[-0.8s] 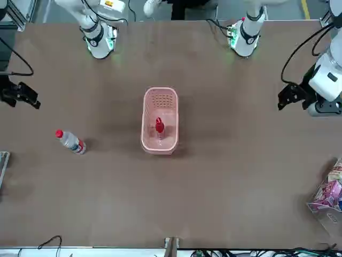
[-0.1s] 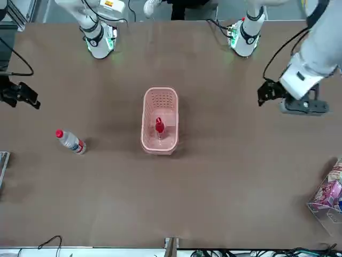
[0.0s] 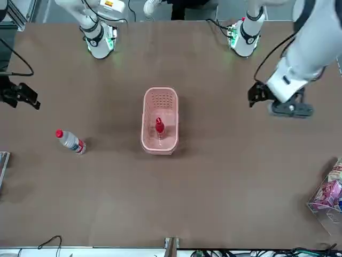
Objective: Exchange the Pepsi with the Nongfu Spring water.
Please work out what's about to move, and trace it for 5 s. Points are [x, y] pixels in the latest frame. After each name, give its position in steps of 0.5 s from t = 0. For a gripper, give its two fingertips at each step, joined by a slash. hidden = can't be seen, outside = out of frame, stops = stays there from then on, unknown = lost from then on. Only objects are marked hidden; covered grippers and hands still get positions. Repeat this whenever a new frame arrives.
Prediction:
small red cola bottle: [160, 128] [160, 128] [160, 128] [160, 128] [160, 128] [160, 128] [160, 128] [160, 128] [160, 128] [163, 123] [172, 114]
left gripper: [38, 109]/[40, 104] [43, 134]/[44, 129] [53, 147]/[53, 141] [60, 145]/[60, 139] [62, 140]/[63, 134] [64, 138]/[65, 133] stops
right gripper: [251, 107]/[249, 102] [210, 109]/[207, 103] [178, 112]/[173, 107] [164, 117]/[157, 115] [162, 121]/[155, 120] [163, 123]/[155, 122] [163, 123]/[156, 122] [162, 122]/[156, 121] [162, 122]/[156, 121] [165, 118]/[160, 118] [173, 109]/[167, 108]

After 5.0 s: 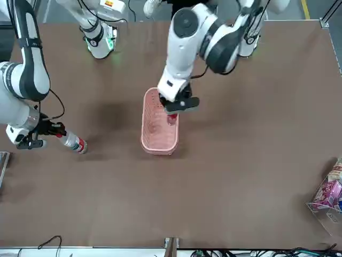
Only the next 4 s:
small red cola bottle: [172, 114] [230, 128] [250, 137] [258, 138] [255, 134] [257, 137] stops
clear water bottle with red cap: [73, 141] [80, 139] [106, 122] [130, 113] [149, 117] [157, 124] [159, 126] stops
left gripper: [65, 136]/[66, 132] [72, 133]/[73, 129] [96, 114]/[100, 110] [122, 103]/[127, 99] [144, 108]/[149, 104] [152, 116]/[158, 112] [153, 118]/[160, 115] stops
right gripper: [173, 109]/[167, 108] [235, 125]/[231, 121] [256, 136]/[253, 131] [265, 137]/[262, 132] [261, 130]/[258, 126] [263, 133]/[259, 129] [263, 133]/[260, 127] [274, 126]/[271, 120] [285, 109]/[284, 103]

